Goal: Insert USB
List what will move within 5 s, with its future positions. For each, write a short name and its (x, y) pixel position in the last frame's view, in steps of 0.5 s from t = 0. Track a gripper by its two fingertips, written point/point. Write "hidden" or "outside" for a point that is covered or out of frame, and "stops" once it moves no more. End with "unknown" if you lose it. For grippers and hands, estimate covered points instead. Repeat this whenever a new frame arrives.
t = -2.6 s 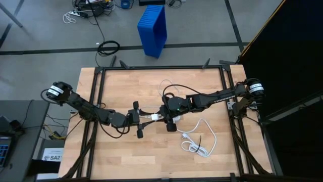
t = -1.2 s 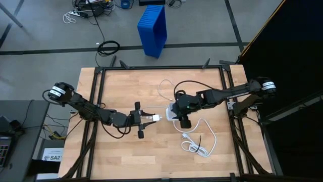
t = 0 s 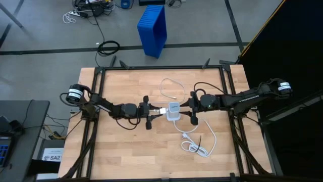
robot's right gripper: (179, 112)/(179, 107) (179, 113)/(179, 106) (179, 113)/(179, 106) (179, 113)/(179, 107) (179, 113)/(179, 107) (179, 114)/(178, 108) (177, 113)/(177, 103) (172, 112)/(172, 102) (172, 113)/(172, 102) (171, 113)/(170, 105) (171, 115)/(170, 107)

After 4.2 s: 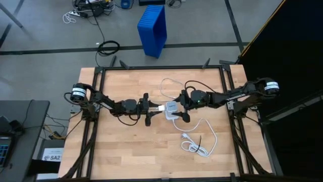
robot's left gripper: (162, 107)/(162, 111) (162, 109)/(162, 113) (163, 110)/(163, 114) (164, 111)/(164, 115) (165, 110)/(165, 114) (165, 110)/(165, 114) (166, 107)/(166, 115) (162, 104)/(161, 112) (158, 105)/(158, 113) (150, 98)/(150, 100) (138, 96)/(138, 96)
robot's right gripper: (171, 114)/(171, 103) (171, 114)/(170, 105) (171, 114)/(170, 106) (171, 114)/(170, 106) (170, 115)/(170, 107) (171, 115)/(170, 107) (170, 115)/(169, 107) (173, 116)/(173, 105) (181, 111)/(180, 101) (193, 99)/(193, 93) (206, 93)/(206, 93)

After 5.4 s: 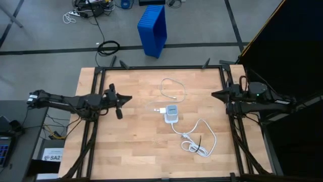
robot's left gripper: (132, 97)/(132, 97) (122, 94)/(122, 94) (123, 98)/(123, 98) (126, 102)/(126, 102) (126, 97)/(126, 97) stops
robot's right gripper: (212, 94)/(212, 94) (209, 96)/(209, 96) (201, 100)/(201, 100) stops

